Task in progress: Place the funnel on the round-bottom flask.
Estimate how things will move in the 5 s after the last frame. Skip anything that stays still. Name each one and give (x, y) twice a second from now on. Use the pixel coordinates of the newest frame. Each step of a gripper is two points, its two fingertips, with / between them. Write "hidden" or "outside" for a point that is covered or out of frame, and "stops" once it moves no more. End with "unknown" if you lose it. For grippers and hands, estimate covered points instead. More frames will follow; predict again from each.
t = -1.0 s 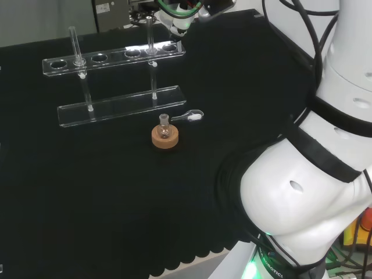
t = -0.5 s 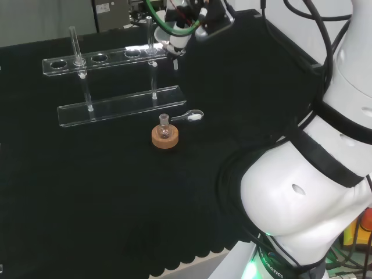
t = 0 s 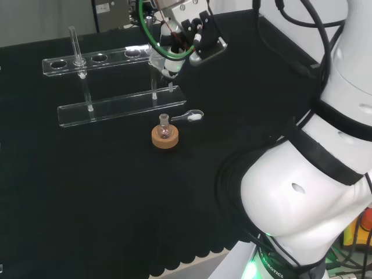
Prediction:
translucent plastic funnel: (164, 67) (163, 84) (160, 87) (162, 88) (155, 92) (154, 93) (156, 95) (158, 97) stops
white robot gripper: (167, 79)/(169, 72) (165, 95)/(167, 88) (162, 98)/(165, 91) (164, 98)/(166, 91) (157, 103)/(159, 96) (156, 104)/(158, 97) (157, 106)/(160, 99) (160, 106)/(162, 100) stops

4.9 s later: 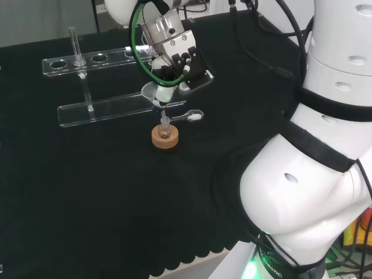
translucent plastic funnel: (157, 100) (158, 101) (159, 102) (160, 102) (159, 103) (159, 105) (159, 106) (159, 107) stops
white robot gripper: (160, 108)/(162, 102) (160, 109)/(162, 103) (161, 112)/(164, 105) (162, 113)/(164, 106) (160, 115)/(163, 108) (161, 116)/(163, 109) (160, 117)/(163, 110) (161, 118)/(163, 111) stops

